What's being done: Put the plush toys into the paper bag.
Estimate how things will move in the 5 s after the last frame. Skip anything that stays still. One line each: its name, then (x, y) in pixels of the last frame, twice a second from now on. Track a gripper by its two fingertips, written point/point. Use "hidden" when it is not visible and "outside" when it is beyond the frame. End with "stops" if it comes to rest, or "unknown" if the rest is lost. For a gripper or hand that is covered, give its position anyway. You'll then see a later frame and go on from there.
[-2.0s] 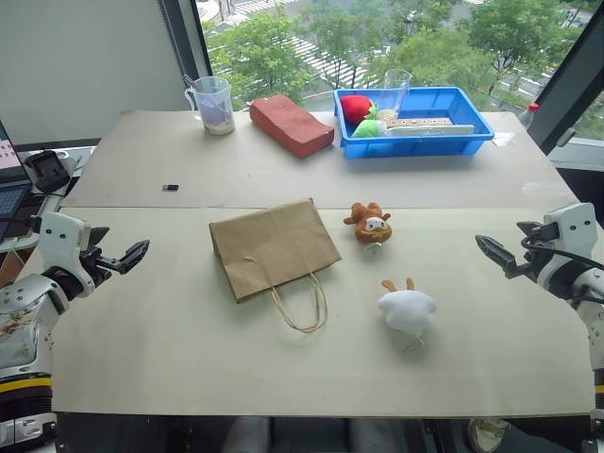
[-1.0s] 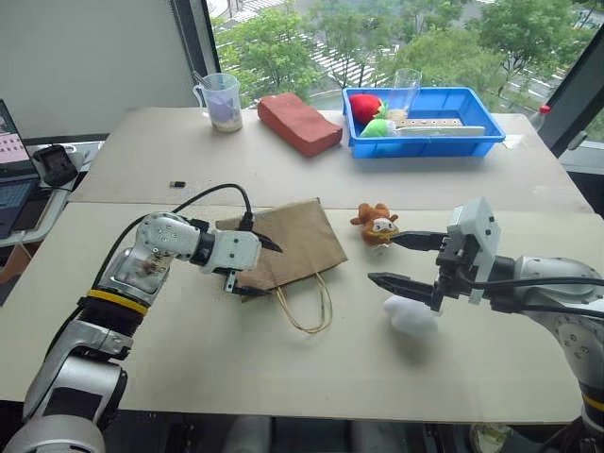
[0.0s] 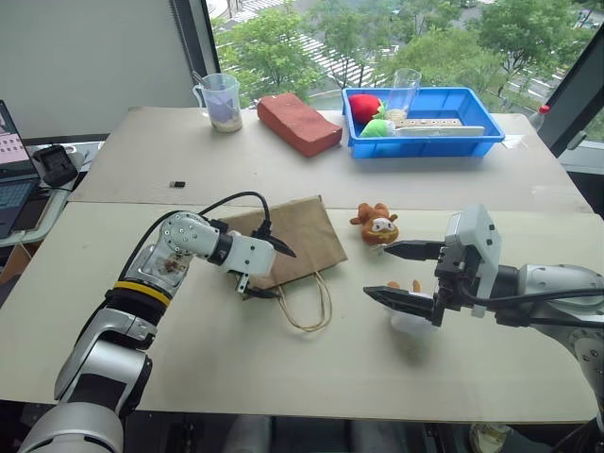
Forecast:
brown paper bag: (280, 250) (280, 250) (281, 246) (282, 243) (271, 239) (259, 239) (247, 217) (240, 203) (246, 227) (253, 231) (244, 216)
white plush toy: (412, 311) (412, 311) (412, 311) (412, 311) (405, 310) (402, 309) (400, 309) (400, 309) (400, 309) (400, 309) hidden
brown plush toy: (377, 225) (377, 225) (377, 225) (377, 225) (368, 224) (366, 224) stops
left gripper: (296, 257)/(280, 296) (304, 271)/(286, 310) (309, 266)/(299, 289) (314, 261)/(312, 267) (311, 229)/(310, 234) (311, 214)/(310, 219) (271, 134)/(272, 137) (258, 100)/(260, 104) (279, 152)/(281, 156) (308, 164)/(310, 169) (270, 126)/(272, 130)
right gripper: (382, 249)/(363, 289) (383, 246)/(363, 286) (388, 244)/(366, 282) (393, 243)/(369, 278) (315, 242)/(311, 245) (286, 248)/(282, 253) (286, 244)/(282, 249) (289, 241)/(284, 246) (294, 247)/(290, 252) (297, 252)/(293, 257) (288, 254)/(283, 260)

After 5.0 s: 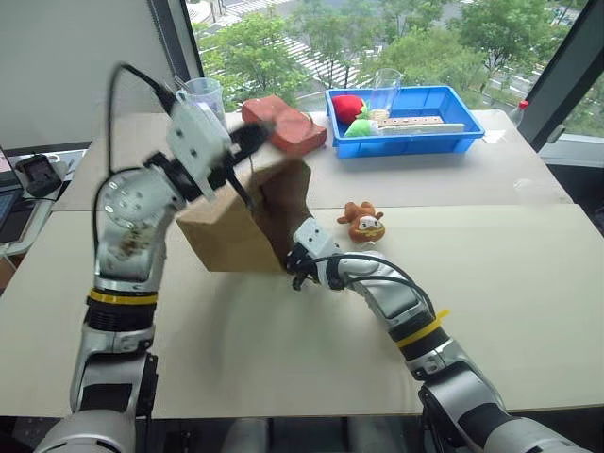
brown paper bag: (244, 216) (250, 223) (254, 224) (259, 223) (264, 226) (265, 226) (263, 234) stops
white plush toy: hidden hidden (402, 309) (406, 308) (411, 307) (352, 248) (275, 240) stops
brown plush toy: (362, 223) (362, 223) (362, 223) (367, 223) (372, 224) (372, 224) (369, 223) (367, 223) (365, 222) (366, 217) (305, 242)
left gripper: (270, 126)/(272, 130) (271, 135)/(274, 140) (290, 169)/(293, 174) (290, 179)/(292, 184) (290, 189)/(292, 194) (292, 186)/(293, 192) (304, 186)/(306, 192) (303, 190)/(305, 196) (301, 190)/(303, 196) (296, 187)/(298, 193) (299, 183)/(301, 189)
right gripper: (288, 254)/(283, 260) (287, 252)/(282, 260) (286, 199)/(281, 202) (347, 242)/(338, 257) (413, 296)/(399, 327) (352, 238)/(338, 256) (267, 233)/(259, 251) (303, 218)/(287, 240) (373, 214)/(358, 227) (375, 213)/(361, 224) (305, 235)/(291, 250)

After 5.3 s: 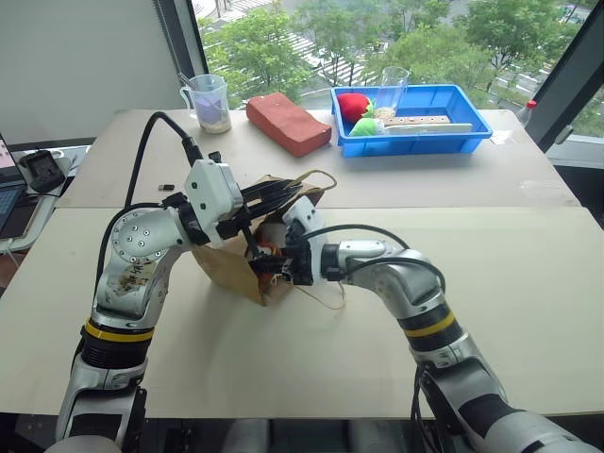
brown paper bag: (260, 239) (262, 237) (264, 237) (274, 231) (295, 235) (304, 241) (308, 240) (312, 233) (327, 232) (345, 233) (342, 243)
white plush toy: (273, 238) (276, 238) (278, 238) (289, 227) hidden hidden hidden hidden hidden hidden hidden
brown plush toy: (268, 258) (269, 259) (268, 256) (283, 241) hidden hidden hidden hidden hidden hidden hidden
left gripper: (301, 181)/(303, 187) (301, 182)/(303, 187) (302, 182)/(304, 188) (310, 161)/(312, 167) (316, 159)/(317, 163) (301, 179)/(308, 202) (227, 206)/(244, 247) (249, 202)/(268, 239) (272, 209)/(285, 235) (290, 221)/(295, 231) (285, 235)/(287, 239)
right gripper: (263, 248)/(249, 265) (289, 263)/(280, 282) (314, 278)/(304, 296) (336, 246)/(330, 255) (314, 218)/(312, 222) (305, 216)/(299, 224) (325, 199)/(305, 237) (329, 190)/(312, 231) (341, 186)/(324, 228) (355, 186)/(340, 230) (392, 171)/(381, 215)

